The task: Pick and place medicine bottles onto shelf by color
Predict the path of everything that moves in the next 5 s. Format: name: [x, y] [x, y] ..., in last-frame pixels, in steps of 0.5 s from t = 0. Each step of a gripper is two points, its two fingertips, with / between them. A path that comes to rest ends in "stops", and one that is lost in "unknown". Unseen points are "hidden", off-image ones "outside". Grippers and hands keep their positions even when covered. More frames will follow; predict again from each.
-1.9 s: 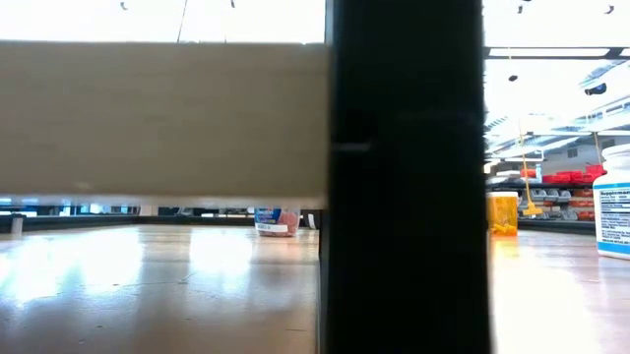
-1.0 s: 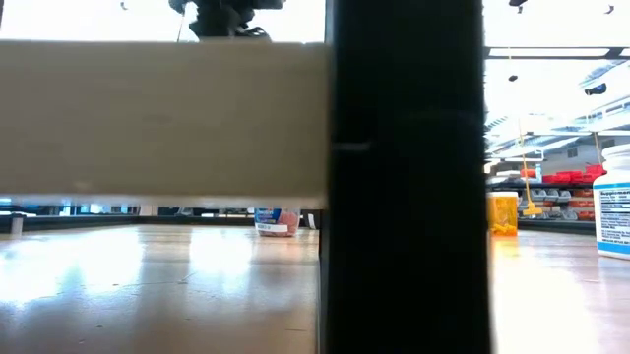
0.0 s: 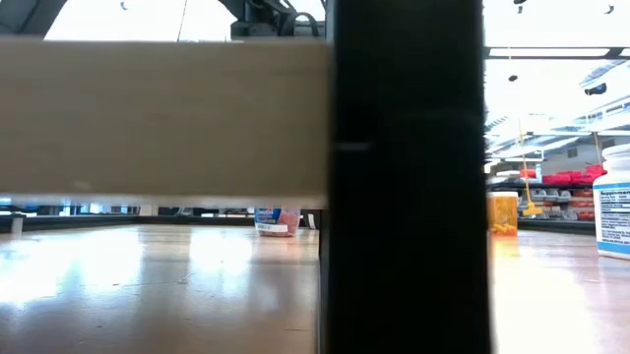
clear bottle with blue label and red pills: [278, 198] [255, 190] [232, 182] [181, 109] [48, 40] hidden hidden hidden hidden hidden hidden
left gripper: [252, 167]/[303, 167] [238, 158]/[281, 160] [223, 149]/[258, 153] [176, 72]/[212, 76] [47, 17]/[88, 22] outside outside outside outside outside outside

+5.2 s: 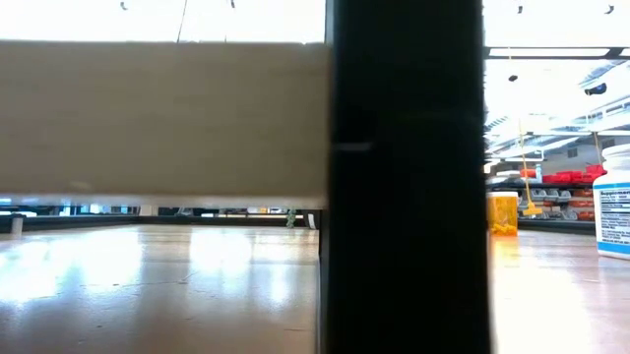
green bottle: hidden hidden hidden hidden hidden hidden hidden hidden hidden [81, 15] [57, 12]
left gripper: outside [327, 88]/[374, 88] [361, 120]/[421, 120] [373, 148]/[437, 148] [374, 171]/[434, 171] [377, 164]/[428, 164] [379, 152]/[423, 152] outside outside outside outside

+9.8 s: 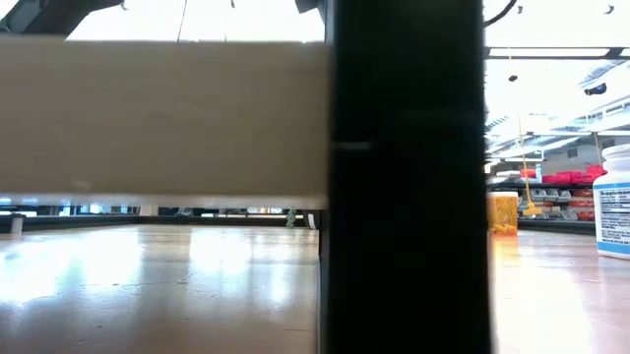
white bottle with ribbed cap: hidden hidden hidden hidden [124, 58] [53, 58] [39, 59] [27, 59] stops
left gripper: [374, 167]/[433, 167] [377, 165]/[426, 165] [379, 162]/[418, 162] [263, 89]/[305, 89] [125, 35]/[165, 26] [81, 33]/[118, 15] [57, 36]/[104, 26] [16, 14]/[96, 26] [0, 20]/[106, 36] outside outside

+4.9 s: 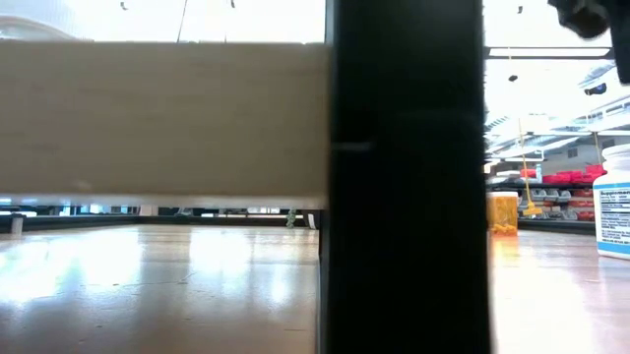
left gripper: outside [157, 15]/[190, 29] [138, 17]/[174, 23] [133, 18]/[170, 22] [133, 18]/[170, 22] [131, 18]/[169, 22] [130, 19]/[169, 22] [128, 19]/[169, 20] stops
right gripper: [626, 84]/[628, 87] [607, 121]/[628, 124] [608, 145]/[628, 148] [618, 154]/[628, 153] [615, 147]/[628, 149] [609, 143]/[628, 147] [606, 150]/[628, 153] [602, 165]/[628, 168] [617, 181]/[628, 182] [619, 177]/[628, 178] [527, 143]/[549, 144]

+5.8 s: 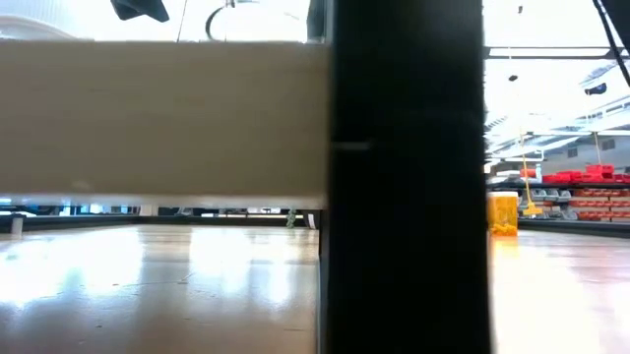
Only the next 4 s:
left gripper: [123, 20]/[165, 22] [148, 22]/[195, 22] [172, 24]/[224, 22] [224, 29]/[263, 17] [331, 44]/[351, 23] [359, 72]/[396, 62] [356, 107]/[404, 104] [346, 129]/[400, 129] [340, 143]/[394, 143]
right gripper: [379, 88]/[418, 88] [395, 104]/[436, 105] [411, 120]/[454, 122] [438, 138]/[480, 141] [483, 168]/[517, 171] [492, 181]/[522, 184] [492, 180]/[521, 184] [497, 174]/[529, 181] [506, 171]/[538, 178]

